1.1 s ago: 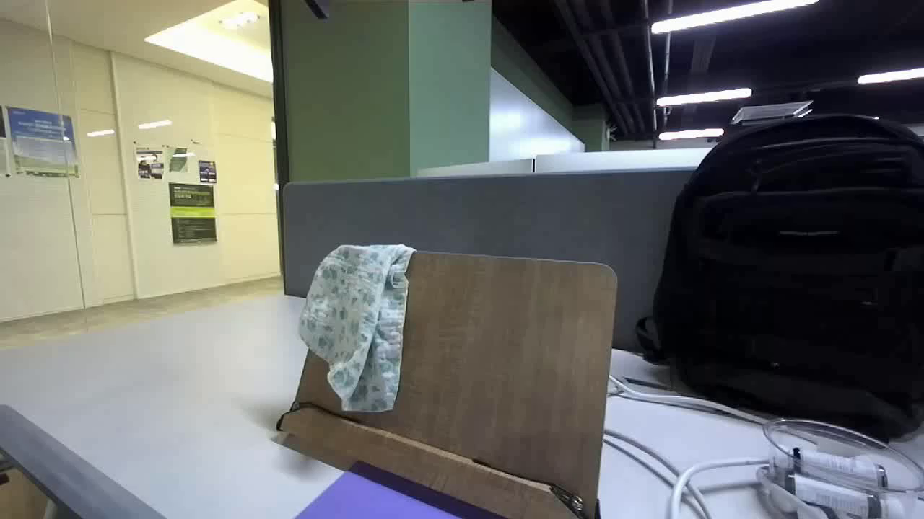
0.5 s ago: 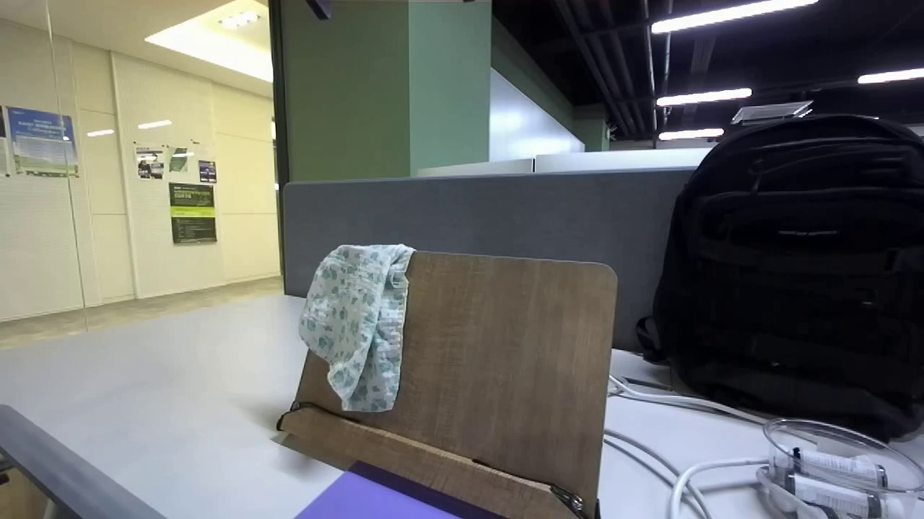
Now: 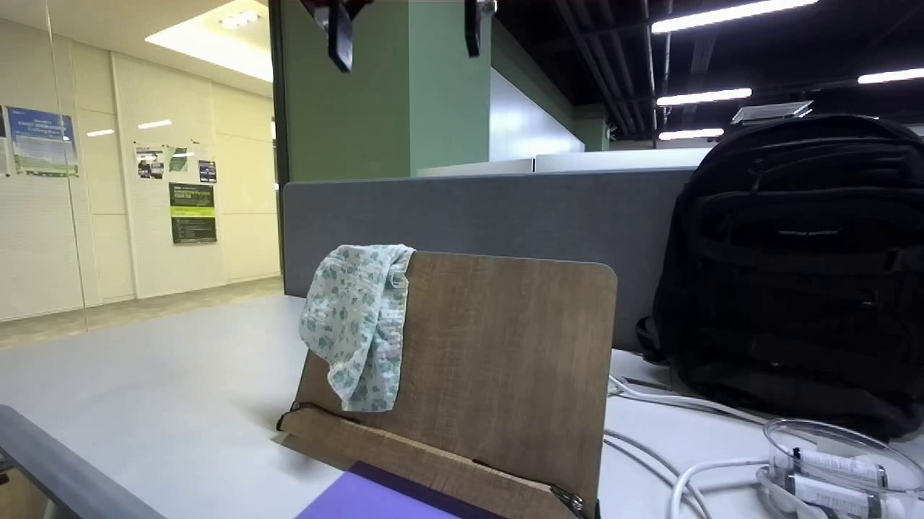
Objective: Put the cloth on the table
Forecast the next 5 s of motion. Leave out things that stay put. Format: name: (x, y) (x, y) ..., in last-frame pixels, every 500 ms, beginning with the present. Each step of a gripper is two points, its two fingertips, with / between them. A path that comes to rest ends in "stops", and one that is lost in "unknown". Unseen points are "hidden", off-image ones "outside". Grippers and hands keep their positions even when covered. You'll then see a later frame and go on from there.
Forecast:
floral patterned cloth: (358, 323) (358, 323) (358, 323) (357, 323) (357, 323) (349, 318) (308, 289) (277, 318) (256, 350) (248, 377) (245, 394)
black two-finger gripper: (345, 69)/(474, 55) (355, 171)/(451, 158) (339, 235)/(416, 235) (348, 255)/(401, 256) (357, 275)/(387, 277) (354, 269)/(364, 270) (306, 247)/(313, 248) (272, 275)/(280, 277) (251, 308)/(258, 310) (243, 325)/(263, 325) (238, 327)/(274, 326)

